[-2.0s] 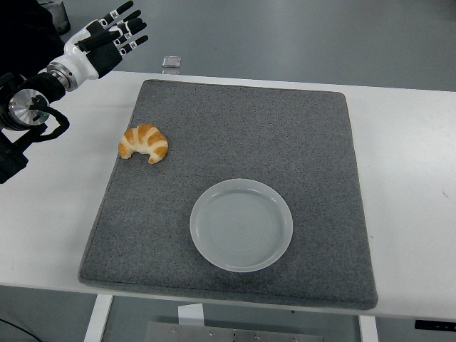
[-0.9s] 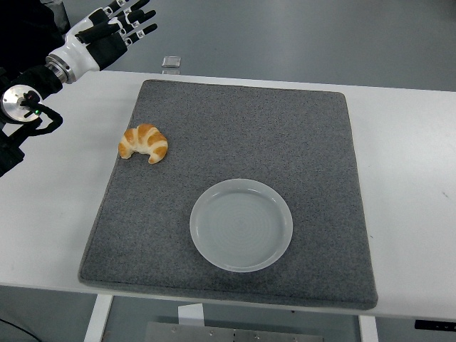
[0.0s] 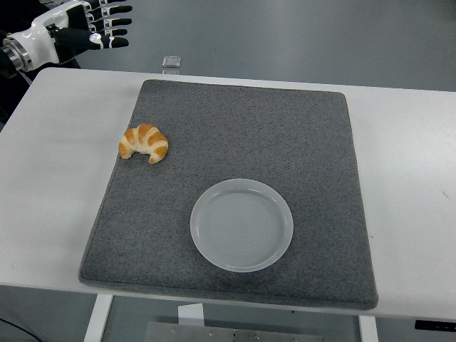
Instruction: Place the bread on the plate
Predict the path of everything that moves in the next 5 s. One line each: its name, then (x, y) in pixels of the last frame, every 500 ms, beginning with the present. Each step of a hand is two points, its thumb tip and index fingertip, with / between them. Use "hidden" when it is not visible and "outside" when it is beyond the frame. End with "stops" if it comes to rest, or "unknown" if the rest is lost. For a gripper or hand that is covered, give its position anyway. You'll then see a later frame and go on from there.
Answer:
croissant: (144, 143) (144, 143) (144, 143) (144, 143) (144, 143) (144, 143) (144, 143) (145, 143) (145, 138) (133, 102) (117, 42)
black and white robot hand: (128, 43)/(126, 0) (107, 59)/(115, 0) (107, 82)/(118, 14) (130, 129)/(145, 72) (139, 155)/(158, 104) (146, 156)/(165, 106) (149, 157)/(168, 111) (150, 157)/(169, 120) (150, 151)/(166, 131) (139, 116)/(155, 96) (123, 58)/(142, 35)

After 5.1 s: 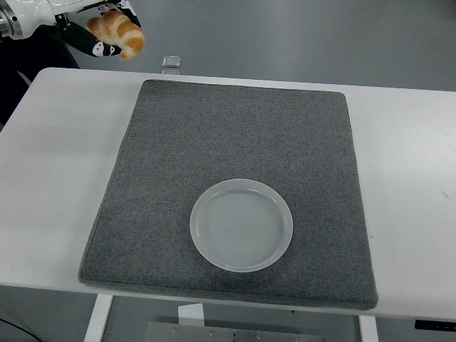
croissant: (115, 34) (156, 34) (198, 65) (218, 107) (230, 157) (235, 193) (235, 209) (232, 214) (231, 216) (230, 213) (232, 210)
black and white robot hand: (120, 51)/(140, 27) (159, 51)/(184, 28) (197, 81)/(228, 61) (216, 123)/(248, 106) (227, 170)/(258, 159) (232, 203)/(261, 196) (234, 218)/(261, 211) (230, 223)/(258, 216) (229, 224)/(257, 217) (229, 222)/(261, 213) (226, 227)/(276, 206)

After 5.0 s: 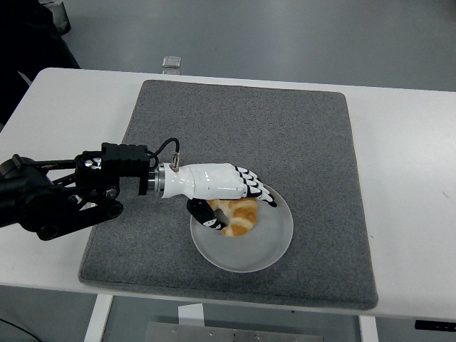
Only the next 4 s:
black and white robot hand: (226, 227)/(276, 206) (230, 222)/(280, 188) (219, 137)/(264, 72) (164, 54)/(180, 8) (118, 23)/(119, 0) (123, 23)/(125, 5) (145, 23)/(149, 12) (151, 30)/(152, 24) (143, 32)/(145, 26)

